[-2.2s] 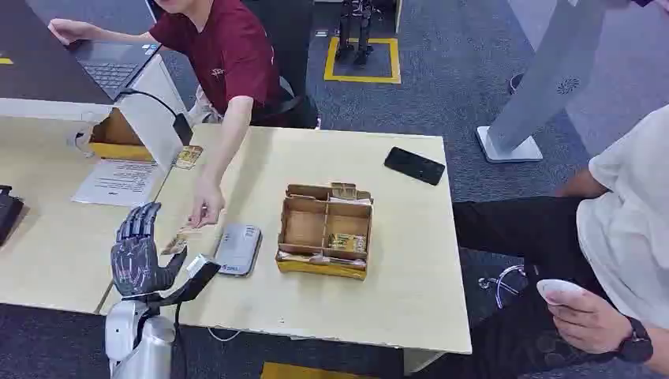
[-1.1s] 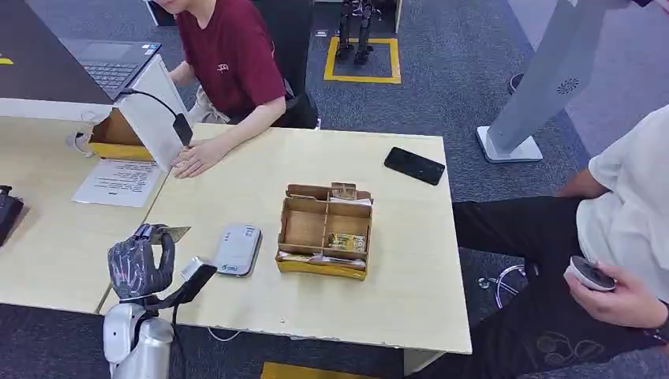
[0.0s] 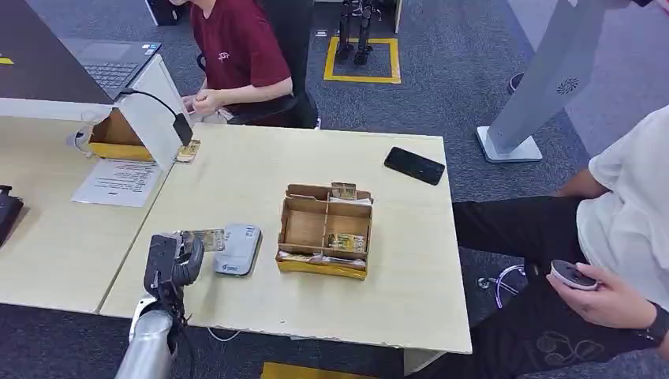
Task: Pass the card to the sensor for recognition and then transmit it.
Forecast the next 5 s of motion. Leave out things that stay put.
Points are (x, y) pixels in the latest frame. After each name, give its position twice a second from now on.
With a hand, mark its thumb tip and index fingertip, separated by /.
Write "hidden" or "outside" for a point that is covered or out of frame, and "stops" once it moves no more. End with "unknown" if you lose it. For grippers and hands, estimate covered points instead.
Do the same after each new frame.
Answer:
pale printed card: (202, 240) (214, 249) (217, 251) (218, 251) (216, 251) (200, 249) (145, 228) (122, 188) (122, 182) (157, 168) (203, 153)
gray laptop: (65, 54) (65, 54) (65, 54) (65, 54) (65, 54) (65, 54) (63, 54) (52, 54) stops
small black wired hub: (183, 129) (183, 129) (183, 129) (183, 129) (183, 129) (183, 129) (180, 128) (166, 126) stops
round white handheld device: (574, 276) (563, 274) (552, 276) (545, 279) (553, 283) (570, 293) (558, 282) (538, 264) (538, 265) (584, 241) (643, 207)
robot hand: (198, 239)/(189, 235) (209, 247)/(201, 241) (212, 249)/(203, 243) (212, 249)/(204, 243) (210, 250)/(202, 243) (194, 251)/(184, 246) (140, 234)/(131, 231) (118, 197)/(109, 194) (120, 191)/(109, 188) (131, 184)/(107, 182) (171, 196)/(132, 181)
right hand of person in red (image side): (194, 96)/(189, 104) (209, 95)/(209, 111) (210, 94)/(216, 111) (203, 94)/(212, 110) (179, 84)/(182, 97) (149, 26)/(144, 36) (140, 41)/(129, 49) (117, 40)/(111, 52) (128, 127)/(127, 142) (164, 156)/(168, 170) (203, 142)/(208, 153)
left hand of person in red (image side): (189, 101)/(187, 110) (211, 103)/(216, 114) (216, 103)/(224, 113) (213, 104)/(223, 112) (202, 115)/(214, 120) outside (50, 29)/(41, 27) (42, 36)/(29, 27) stops
hand of person in white: (577, 266)/(548, 276) (566, 262)/(538, 274) (554, 264)/(529, 277) (546, 268)/(523, 282) (557, 274)/(529, 285) (580, 286)/(542, 291) (564, 273)/(533, 282) (542, 254)/(514, 265) (542, 256)/(515, 266) (580, 230)/(561, 245) (629, 195)/(620, 215)

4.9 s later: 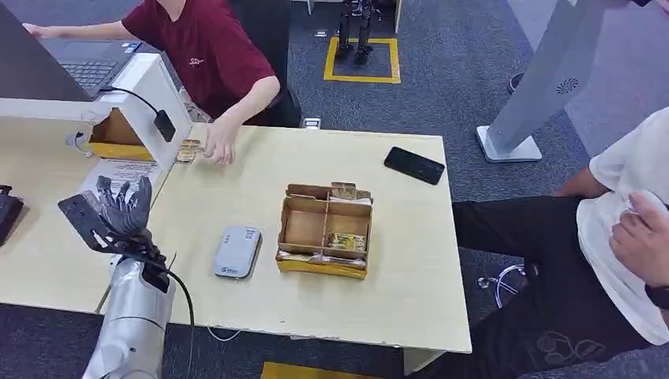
gray laptop: (49, 54) (49, 54) (48, 56) (45, 58) (39, 61) (36, 63) (35, 62) (35, 62) (35, 62) (31, 62) (27, 63)
small black wired hub: (165, 125) (165, 125) (165, 125) (161, 119) (151, 105) (145, 96) (143, 94) (140, 90) (142, 89) (137, 88) (130, 86)
round white handheld device: (646, 207) (630, 204) (600, 211) (578, 218) (570, 224) stops
robot hand: (144, 179)/(103, 178) (277, 265)/(246, 195) (310, 282)/(306, 223) (325, 291)/(338, 239) (315, 288)/(330, 238) (305, 283)/(318, 235) (297, 279)/(307, 230) (296, 279)/(305, 229) (299, 280)/(304, 229) (296, 274)/(299, 241) (291, 266)/(293, 255)
right hand of person in red (image side): (207, 150)/(213, 160) (189, 112)/(188, 122) (156, 66)/(151, 77) (130, 38)/(123, 51) (117, 39)/(109, 52) (125, 58)/(123, 76) (147, 83)/(150, 104) (147, 72)/(144, 80) (160, 49)/(151, 47) (129, 43)/(120, 44) (86, 41)/(78, 48)
left hand of person in red (image side): (39, 36)/(25, 27) (40, 35)/(27, 29) (38, 35)/(28, 31) (33, 36)/(23, 33) (20, 36)/(9, 34) (13, 35)/(1, 35) (11, 35)/(1, 35) (9, 35)/(0, 35) stops
hand of person in white: (631, 196)/(622, 217) (622, 189)/(615, 207) (589, 200)/(585, 219) (565, 209)/(564, 229) (556, 217)/(557, 236) (551, 222)/(552, 241) (552, 222)/(552, 241) (553, 220)/(554, 239) (554, 219)/(555, 237) (555, 222)/(556, 238) (556, 225)/(556, 241)

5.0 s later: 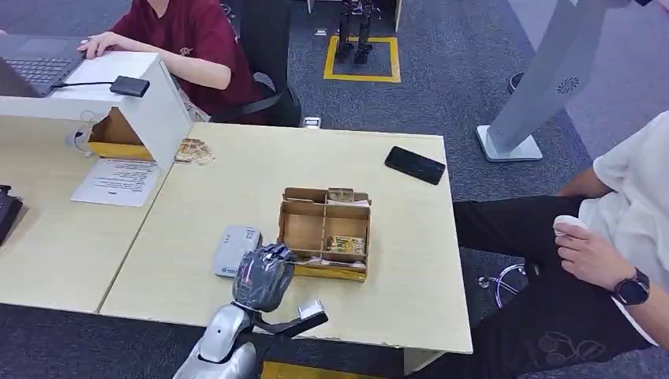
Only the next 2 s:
yellow printed card: (296, 259) (276, 230) (257, 202) (206, 166) (163, 141)
round white handheld device: (571, 228) (582, 213) (593, 199) (584, 209) (570, 226)
robot hand: (291, 266)/(293, 255) (269, 228)/(271, 219) (248, 191)/(250, 182) (196, 154)/(197, 146) (153, 133)/(153, 125)
right hand of person in red (image side): (86, 41)/(78, 48) (117, 44)/(108, 48) (148, 47)/(138, 48) (169, 93)/(173, 103) (178, 138)/(197, 158)
hand of person in white: (556, 225)/(556, 241) (567, 211)/(564, 228) (577, 197)/(571, 215) (566, 209)/(560, 225) (551, 226)/(547, 241)

